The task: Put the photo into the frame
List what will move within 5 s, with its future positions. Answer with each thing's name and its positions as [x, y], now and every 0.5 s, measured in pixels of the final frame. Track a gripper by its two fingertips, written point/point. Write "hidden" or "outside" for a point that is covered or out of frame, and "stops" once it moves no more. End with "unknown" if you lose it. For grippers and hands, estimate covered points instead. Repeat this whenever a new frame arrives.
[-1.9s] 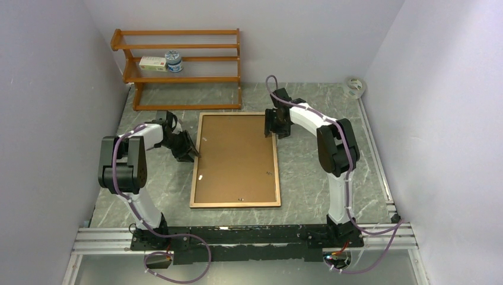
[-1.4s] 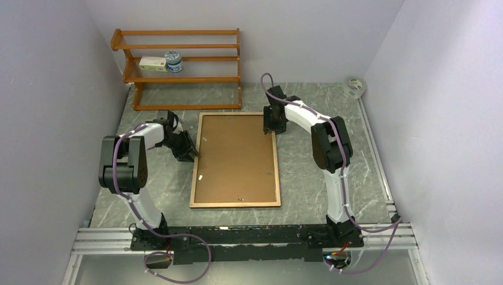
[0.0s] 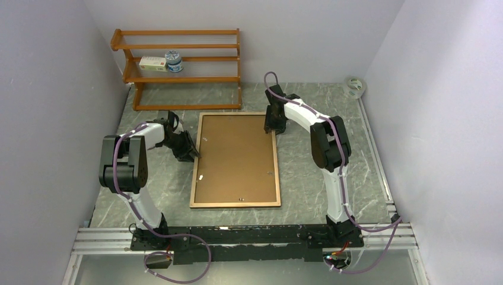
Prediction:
robot's left gripper: [194, 161]/[200, 157] [195, 161]/[200, 157] [195, 161]/[201, 157] [195, 161]/[201, 157] [195, 161]/[202, 156] [191, 168]/[204, 159] [191, 174]/[202, 167] stops
robot's right gripper: [268, 133]/[276, 134] [267, 132]/[279, 135] [271, 132]/[276, 133] [271, 132]/[275, 133] [268, 136]/[283, 140] [270, 158]/[286, 159] [266, 174]/[279, 172] [268, 174]/[281, 172] stops

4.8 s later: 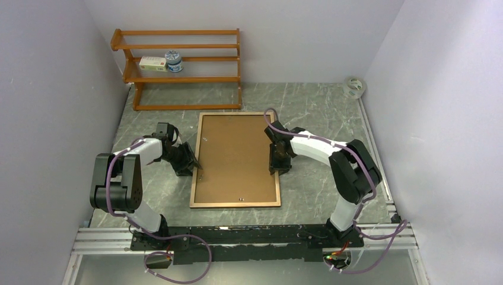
robot's left gripper: [193, 174]/[202, 168] [193, 174]/[202, 168] [193, 174]/[202, 168] [193, 174]/[202, 168] [193, 174]/[203, 167] [190, 168]/[203, 158] [190, 159]/[202, 151] [194, 158]/[201, 154] stops
robot's right gripper: [272, 173]/[278, 174] [267, 171]/[278, 174] [270, 171]/[280, 173] [275, 171]/[279, 172] [275, 165]/[285, 168] [270, 131]/[284, 135] [269, 127]/[279, 129] [272, 130]/[279, 131] [272, 132]/[279, 133] [272, 134]/[284, 136] [269, 138]/[279, 139]

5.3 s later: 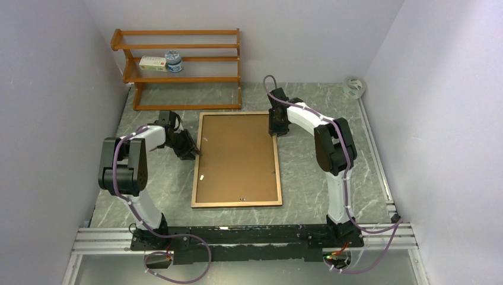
robot's right gripper: [273, 135]/[278, 136] [274, 134]/[277, 135] [272, 133]/[283, 135] [271, 140]/[285, 144] [270, 140]/[283, 142] [270, 132]/[277, 133] [270, 132]/[276, 133] [270, 133]/[276, 133] [270, 132]/[278, 133] [271, 126]/[284, 128] [273, 164]/[288, 166]

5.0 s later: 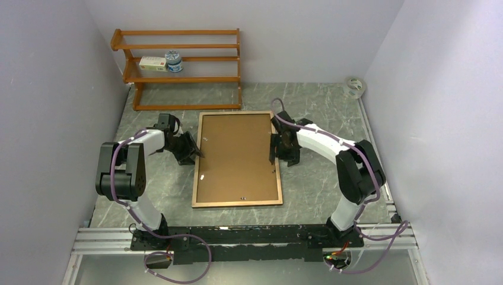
wooden picture frame with brown backing: [237, 159] [237, 159] [237, 159] [238, 159] [239, 159] [242, 159] [247, 159] stops
robot's left gripper: [195, 163]/[203, 157] [195, 164]/[203, 158] [195, 164]/[202, 158] [197, 164]/[202, 159] [197, 164]/[203, 159] [200, 164]/[205, 160] [208, 167]/[211, 164] stops
robot's right gripper: [273, 163]/[288, 165] [275, 168]/[286, 169] [274, 168]/[284, 169] [275, 171]/[281, 171] [277, 171]/[281, 171] [262, 148]/[272, 150] [234, 160]/[239, 162] [219, 177]/[224, 179] [214, 178]/[218, 179] [211, 179]/[215, 179] [210, 181]/[213, 180]

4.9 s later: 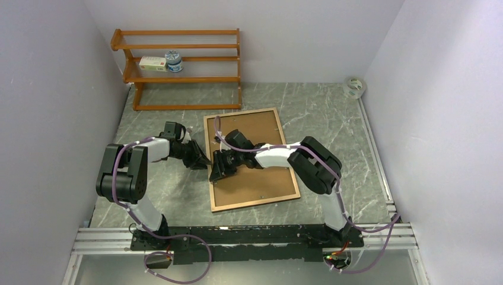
robot's left gripper: [208, 167]/[211, 164] [207, 166]/[211, 164] [198, 155]/[207, 148] [203, 151]/[207, 147] [205, 151]/[207, 149] [205, 151]/[207, 149] [204, 151]/[207, 149] [195, 142]/[203, 137] [197, 122]/[208, 118] [203, 118]/[217, 117] [205, 115]/[218, 117]
robot's right gripper: [210, 181]/[213, 180] [214, 172]/[220, 171] [225, 143]/[232, 145] [215, 136]/[219, 138] [209, 141]/[212, 142] [206, 144]/[209, 145] [208, 139]/[214, 141] [249, 118]/[257, 122] [264, 165]/[274, 165] [267, 192]/[279, 193] [275, 204]/[289, 207]

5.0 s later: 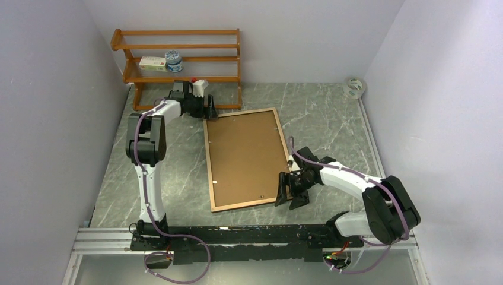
wooden picture frame with brown backing: [248, 159] [252, 160] [257, 157] stops
orange wooden shelf rack: [179, 69] [179, 69] [178, 69] [170, 69] [163, 69] stops
small white and green box: [152, 64] [152, 64] [151, 64] [143, 65] [135, 65] stops
blue and white jar: [174, 61] [174, 61] [172, 61] [164, 62] [156, 62] stops
robot's left gripper: [205, 115]/[218, 117] [204, 124]/[213, 125] [198, 146]/[208, 144] [196, 171]/[209, 165] [196, 171]/[211, 165] [192, 164]/[208, 158] [194, 166]/[209, 161] [194, 168]/[209, 163] [195, 168]/[209, 163] [194, 168]/[209, 163] [193, 163]/[207, 159]
robot's right gripper: [276, 204]/[289, 207] [281, 195]/[294, 201] [298, 166]/[310, 173] [299, 148]/[313, 154] [299, 147]/[314, 154] [301, 147]/[318, 155] [301, 156]/[319, 164] [302, 162]/[312, 166] [304, 160]/[314, 163] [307, 159]/[313, 161] [296, 142]/[308, 147]

